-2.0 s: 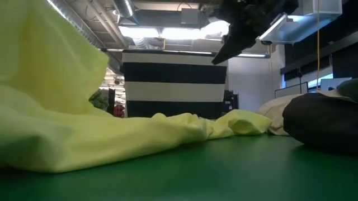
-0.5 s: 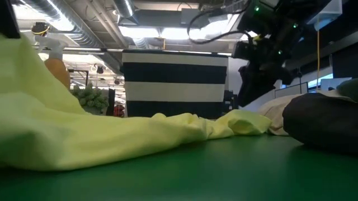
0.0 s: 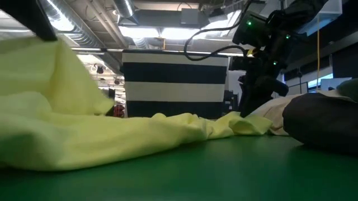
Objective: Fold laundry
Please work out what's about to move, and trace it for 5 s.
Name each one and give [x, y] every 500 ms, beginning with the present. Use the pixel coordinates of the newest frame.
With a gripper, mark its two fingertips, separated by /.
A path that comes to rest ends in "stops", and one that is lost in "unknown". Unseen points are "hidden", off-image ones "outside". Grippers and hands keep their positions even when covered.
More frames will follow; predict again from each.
yellow-green garment: [81, 120] [85, 128] [86, 129] [86, 130] [87, 131] [92, 134] [101, 134] [105, 134] stops
robot's left gripper: [56, 41]/[56, 41] [28, 71]/[28, 71] [42, 78]/[42, 77] [60, 62]/[61, 58] [96, 49]/[92, 36] [18, 143]/outside outside outside outside outside outside
robot's right gripper: [241, 115]/[238, 113] [241, 115]/[239, 113] [242, 116]/[239, 114] [243, 116]/[241, 114] [244, 117]/[242, 115] [250, 119]/[247, 117] [259, 120]/[257, 116] [217, 102]/[218, 102] [207, 120]/[208, 118] [212, 126]/[213, 126] [212, 116]/[212, 115]

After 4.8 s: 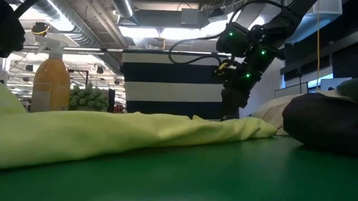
robot's right gripper: [217, 116]/[217, 116] [211, 118]/[212, 117] [209, 116]/[211, 115] [208, 131]/[211, 128] [218, 125]/[218, 124] [224, 112]/[224, 111] [236, 113]/[236, 112] [245, 122]/[244, 122] [263, 126]/[252, 125] [262, 124]/[250, 125] [271, 134]/[267, 134]

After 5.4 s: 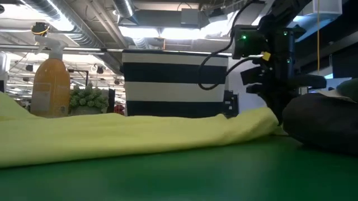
robot's right gripper: [276, 124]/[275, 124] [290, 123]/[287, 123] [283, 118]/[276, 117] [266, 103]/[259, 103] [250, 111]/[246, 113] [249, 126]/[246, 127] [246, 127]/[246, 127] [252, 127]/[248, 129] [246, 131]/[245, 131] [234, 114]/[234, 114] [256, 119]/[253, 119]

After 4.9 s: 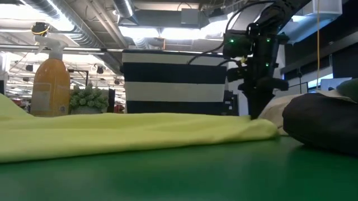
robot's right gripper: [252, 119]/[250, 118] [256, 106]/[252, 104] [279, 112]/[271, 114] [280, 129]/[271, 128] [264, 128]/[260, 125] [278, 121]/[278, 121] [283, 115]/[283, 115] [306, 110]/[304, 111] [270, 96]/[264, 98] [253, 113]/[252, 114] [254, 134]/[254, 134]

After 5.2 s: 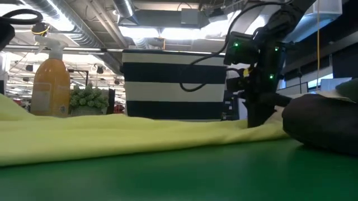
yellow-green garment: [111, 135] [105, 133] [105, 133] [104, 134] [103, 135] [99, 139] [94, 143] stops
robot's left gripper: outside outside outside [20, 67]/[17, 68] outside outside outside outside [23, 95]/[20, 93] [47, 100]/[44, 95] [44, 126]/[39, 120]
robot's right gripper: [251, 134]/[251, 134] [243, 124]/[243, 124] [213, 94]/[213, 94] [217, 86]/[217, 87] [234, 123]/[234, 123] [229, 124]/[229, 124] [227, 123]/[227, 123] [219, 115]/[219, 115] [216, 112]/[216, 112] [210, 107]/[210, 107] [206, 102]/[205, 102]

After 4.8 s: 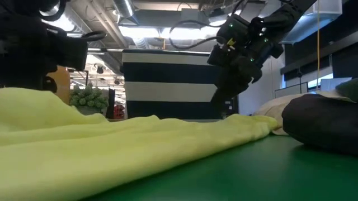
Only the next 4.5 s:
yellow-green garment: [94, 143] [91, 136] [88, 130] [86, 124] [85, 119] [83, 114] [84, 115] [84, 115] [86, 118] [87, 119]
robot's left gripper: [44, 125]/[39, 119] [49, 117]/[47, 116] [87, 62]/[87, 62] [96, 48]/[96, 48] [91, 41]/[91, 41] [98, 17]/[98, 17] [79, 29]/[79, 29] [84, 9]/[84, 9] [81, 24]/[81, 24] [76, 20]/[75, 18]
robot's right gripper: [210, 106]/[209, 106] [187, 76]/[187, 76] [177, 40]/[177, 40] [143, 32]/[138, 46] [112, 56]/[114, 72] [114, 38]/[111, 44] [116, 46]/[116, 46] [118, 54]/[118, 55] [118, 56]/[118, 56] [120, 59]/[119, 60]

